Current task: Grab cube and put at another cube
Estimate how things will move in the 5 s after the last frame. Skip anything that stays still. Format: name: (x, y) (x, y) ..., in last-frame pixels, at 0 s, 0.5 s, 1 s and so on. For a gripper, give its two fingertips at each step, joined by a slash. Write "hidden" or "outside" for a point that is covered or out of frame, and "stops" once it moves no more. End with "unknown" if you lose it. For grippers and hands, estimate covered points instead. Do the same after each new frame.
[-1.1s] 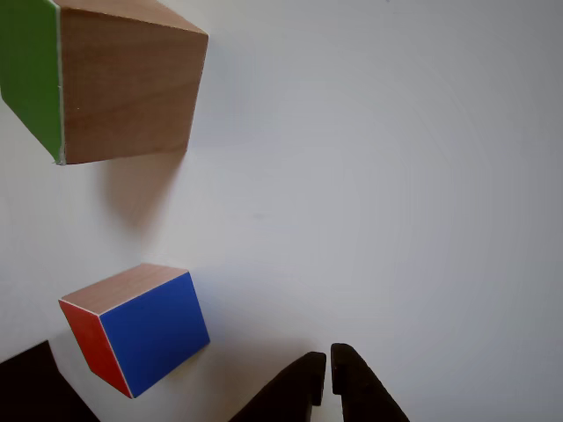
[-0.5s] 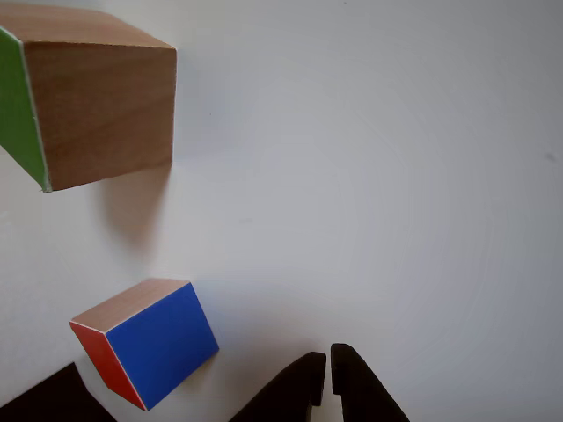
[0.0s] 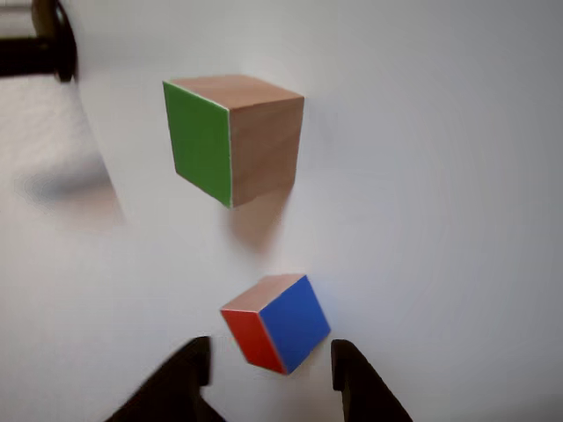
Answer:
green-faced wooden cube: (235, 135) (230, 192) (226, 248) (222, 304) (226, 328) (239, 336) stops
black robot gripper: (205, 338)/(338, 341) (149, 348)/(338, 341) (93, 358)/(338, 340) (37, 368)/(339, 339) (96, 354)/(339, 339) (134, 346)/(340, 339) stops

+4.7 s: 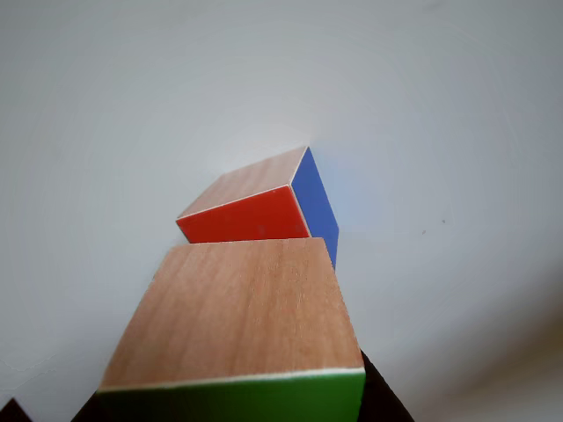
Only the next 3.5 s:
green-faced wooden cube: (239, 336) (239, 336) (237, 336) (232, 337) (217, 335) (213, 297) (275, 183) (288, 278)
black robot gripper: (134, 346)/(340, 339) (134, 346)/(340, 339) (130, 347)/(340, 339) (121, 349)/(340, 339) (88, 356)/(340, 339) (38, 367)/(339, 338) (9, 381)/(339, 340) (56, 363)/(338, 341)

